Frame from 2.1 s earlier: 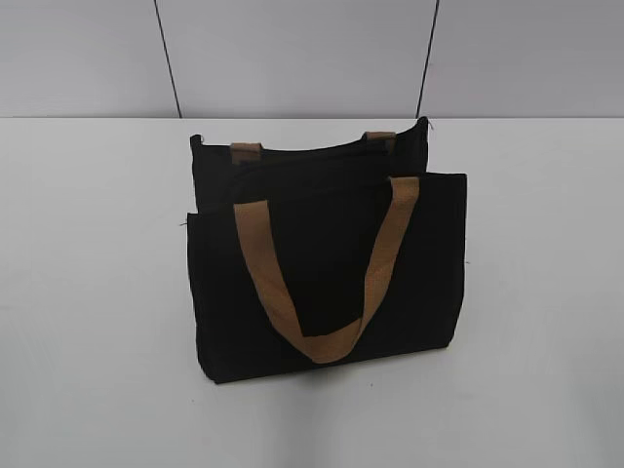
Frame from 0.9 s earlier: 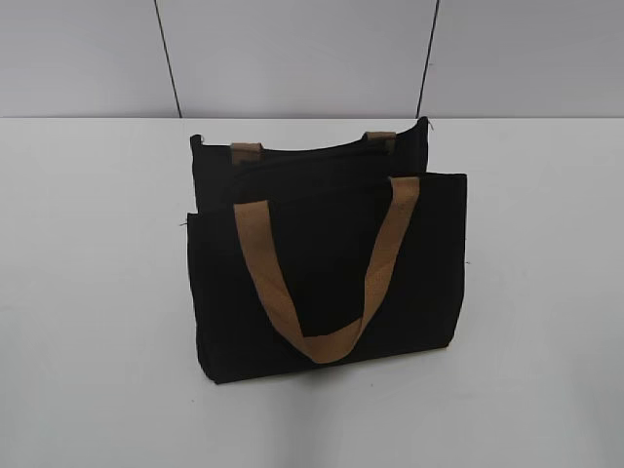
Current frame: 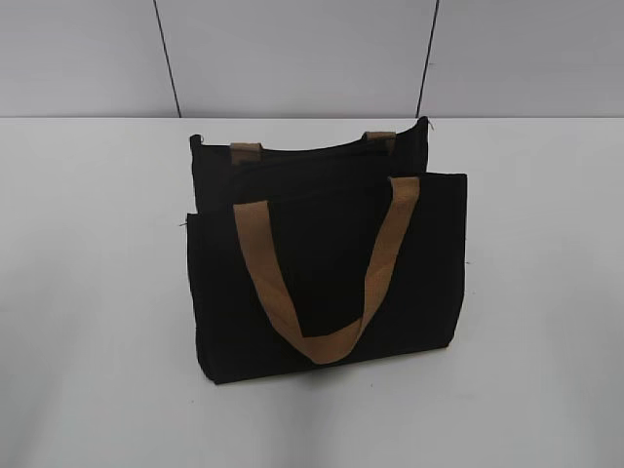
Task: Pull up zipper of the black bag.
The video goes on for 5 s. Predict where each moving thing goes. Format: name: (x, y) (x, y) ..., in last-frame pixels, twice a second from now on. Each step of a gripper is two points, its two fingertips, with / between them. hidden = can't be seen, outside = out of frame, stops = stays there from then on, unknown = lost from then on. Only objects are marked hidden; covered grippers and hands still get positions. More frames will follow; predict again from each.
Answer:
robot's left gripper: outside (76, 232)/(100, 265) (161, 255)/(173, 288) (198, 253)/(208, 284) (214, 261)/(223, 295) (225, 279)/(229, 295) (209, 246)/(210, 251) (169, 204)/(171, 210) (157, 193)/(159, 199) (151, 197)/(153, 202) (147, 195)/(148, 197)
robot's right gripper: outside outside outside outside outside outside outside (622, 16)/outside (432, 68)/(459, 58) (233, 141)/(274, 146) (167, 138)/(207, 160)

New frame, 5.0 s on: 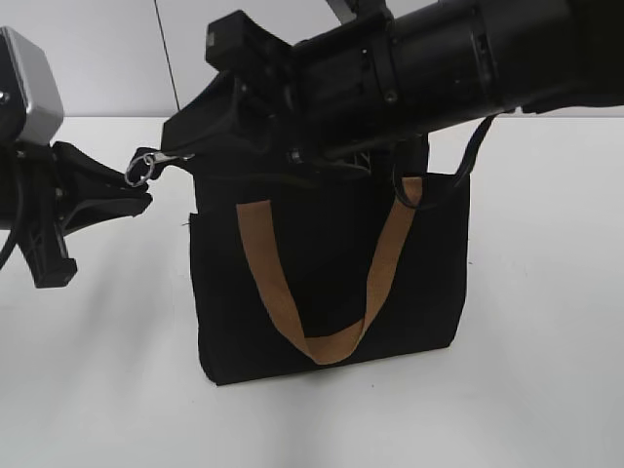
robot's left gripper: (147, 195)/(148, 197) (149, 193)/(149, 194) (160, 195)/(161, 197) (134, 161)/(135, 163) (134, 161)/(135, 162) (134, 161)/(134, 162) (134, 160)/(135, 162) (136, 120)/(137, 122) stops
robot's right gripper: (167, 138)/(207, 160) (155, 152)/(193, 173) (149, 154)/(185, 174) (180, 136)/(217, 143) (196, 184)/(228, 167) (201, 191)/(224, 175) (201, 207)/(224, 191) (198, 201)/(221, 184) (209, 165)/(231, 145) (206, 171)/(224, 145) (198, 187)/(216, 161)

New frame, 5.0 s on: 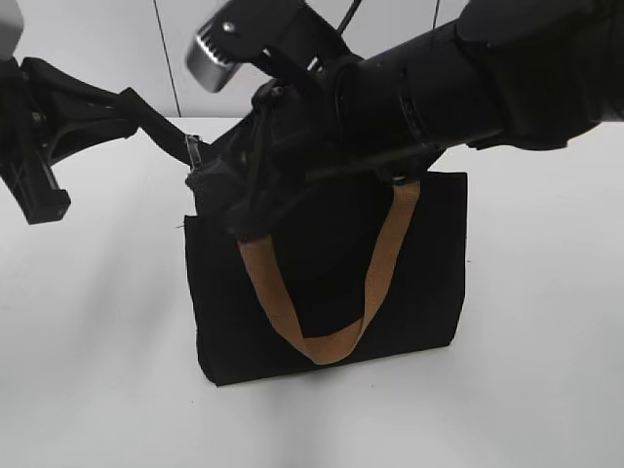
black tote bag with brown handles: (322, 256) (321, 256) (315, 254) (309, 251) (306, 252) (309, 256) stops
robot's left gripper: (136, 117)/(137, 118) (137, 116)/(138, 118) (137, 116)/(138, 118) (135, 117)/(136, 119) (132, 189)/(133, 190) (120, 184)/(121, 185) (116, 186)/(117, 187) (104, 203)/(105, 205) (105, 209)/(106, 210) (103, 208)/(104, 209) (60, 154)/(103, 187)
robot's right gripper: (198, 187)/(216, 161) (199, 186)/(215, 161) (208, 181)/(214, 170) (203, 164)/(203, 164) (198, 152)/(198, 152) (252, 145)/(252, 145) (298, 147)/(298, 147) (363, 151)/(363, 151) (431, 163)/(431, 163) (437, 162)/(445, 160) (461, 123)/(492, 106)

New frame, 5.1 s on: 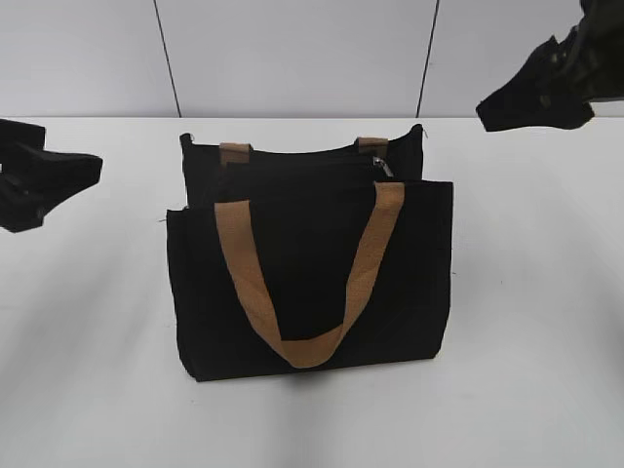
robot's left gripper: (50, 142)/(97, 172) (34, 135)/(75, 142) outside outside outside/(4, 89) outside outside outside stops
robot's right gripper: (479, 122)/(509, 99) (552, 141)/(585, 110) (562, 134)/(599, 107) (561, 130)/(599, 104) (560, 129)/(599, 104) (591, 137)/outside outside outside outside stops

